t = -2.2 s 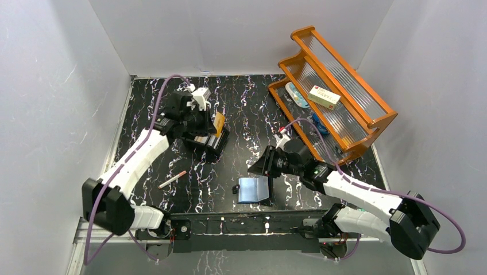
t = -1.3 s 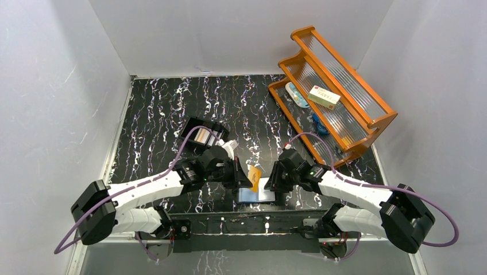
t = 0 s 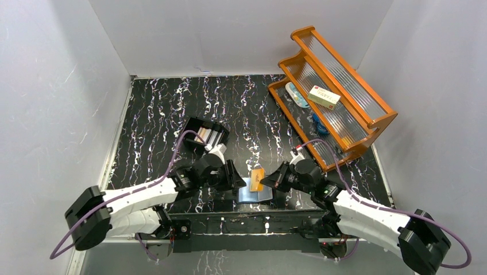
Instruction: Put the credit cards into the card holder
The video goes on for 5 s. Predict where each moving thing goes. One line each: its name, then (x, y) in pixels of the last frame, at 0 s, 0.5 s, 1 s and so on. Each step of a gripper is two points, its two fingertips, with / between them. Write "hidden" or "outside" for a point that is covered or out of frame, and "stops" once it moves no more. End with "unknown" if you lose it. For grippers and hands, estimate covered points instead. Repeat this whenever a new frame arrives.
orange credit card: (257, 180) (260, 185) (262, 185) (262, 185) (262, 189) (261, 190) (260, 188) (259, 188) (256, 187) stops
robot's left gripper: (239, 185)/(245, 184) (234, 192)/(240, 192) stops
robot's right gripper: (262, 181)/(262, 181) (266, 186)/(266, 186) (266, 186)/(266, 186) (266, 186)/(266, 186) (266, 189)/(266, 189) (265, 192)/(265, 192) (264, 188)/(264, 188) (260, 187)/(264, 189) (255, 188)/(260, 189) stops

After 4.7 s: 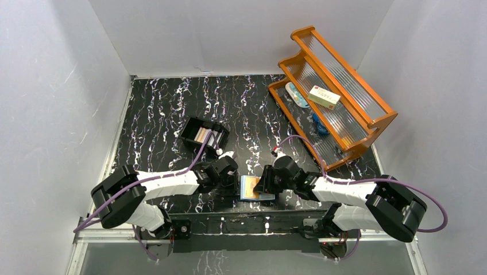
robot's left gripper: (239, 193)/(240, 193) (239, 192)/(240, 192) (235, 188)/(241, 188) (240, 187)/(241, 187) (240, 189)/(240, 189) (247, 185)/(252, 185) (246, 186)/(254, 185) (242, 187)/(252, 186) (242, 186)/(252, 186) (247, 185)/(256, 184) (249, 185)/(258, 185)
robot's right gripper: (254, 189)/(259, 190) (255, 191)/(259, 191) (255, 184)/(262, 185) (256, 187)/(260, 188) (254, 185)/(256, 186) (257, 182)/(260, 183) (263, 188)/(265, 188) stops

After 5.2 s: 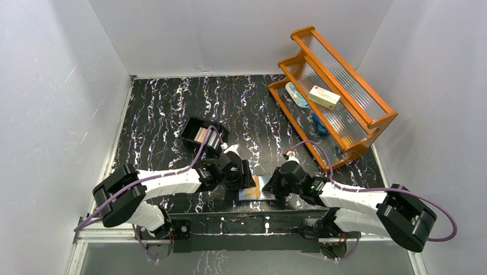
robot's left gripper: (246, 186)/(255, 185) (243, 187)/(253, 186) (242, 186)/(252, 185) (241, 185)/(251, 185) (244, 184)/(254, 184) (251, 184)/(261, 183) (253, 182)/(262, 182) (254, 182)/(262, 182) stops

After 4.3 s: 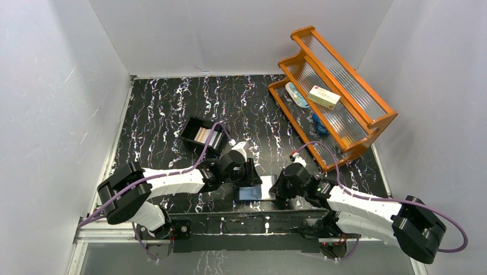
robot's left gripper: (257, 182)/(261, 182) (255, 183)/(261, 183) (258, 181)/(260, 181) (258, 183)/(258, 183) (250, 185)/(250, 185) (240, 185)/(243, 185) (225, 142)/(233, 142) (216, 137)/(222, 138) (219, 138)/(223, 139) (218, 140)/(219, 140) (220, 132)/(220, 132)
robot's right gripper: (270, 190)/(272, 190) (270, 190)/(272, 190) (270, 190)/(272, 190) (270, 190)/(272, 190) (269, 175)/(273, 177) (264, 181)/(267, 182) (260, 183)/(265, 184) (260, 180)/(265, 181) stops

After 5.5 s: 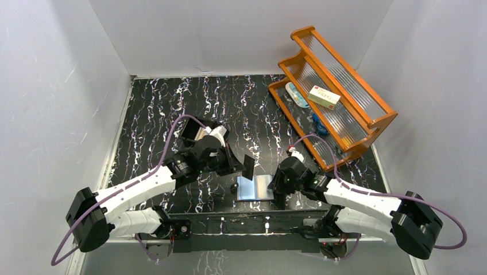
black credit card: (248, 167) (250, 185) (250, 185) (252, 187) (255, 186) (256, 187) (257, 187) (259, 186) (260, 186) stops
robot's left gripper: (245, 167)/(245, 167) (248, 185)/(248, 185) (247, 187)/(247, 187) (248, 189)/(248, 189) (251, 188)/(251, 188) (250, 189)/(255, 188) (251, 189)/(257, 189) (254, 189)/(261, 189) (255, 189)/(263, 189) stops

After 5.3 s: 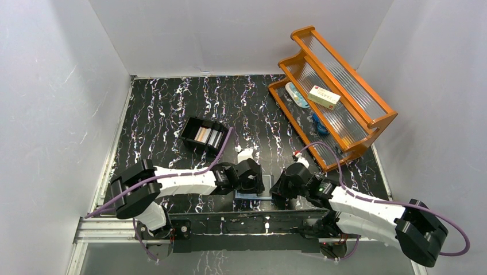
robot's left gripper: (254, 188)/(263, 188) (240, 185)/(250, 185) (256, 182)/(259, 183) (249, 186)/(249, 187) (240, 182)/(243, 182) (223, 143)/(230, 144) (206, 130)/(215, 135) (203, 129)/(211, 134) (200, 128)/(205, 131) (195, 125)/(200, 128) (195, 125)/(198, 127)
robot's right gripper: (271, 189)/(274, 190) (274, 190)/(278, 192) (267, 183)/(271, 184) (265, 185)/(268, 187) (267, 187)/(271, 188) (267, 181)/(271, 182) stops

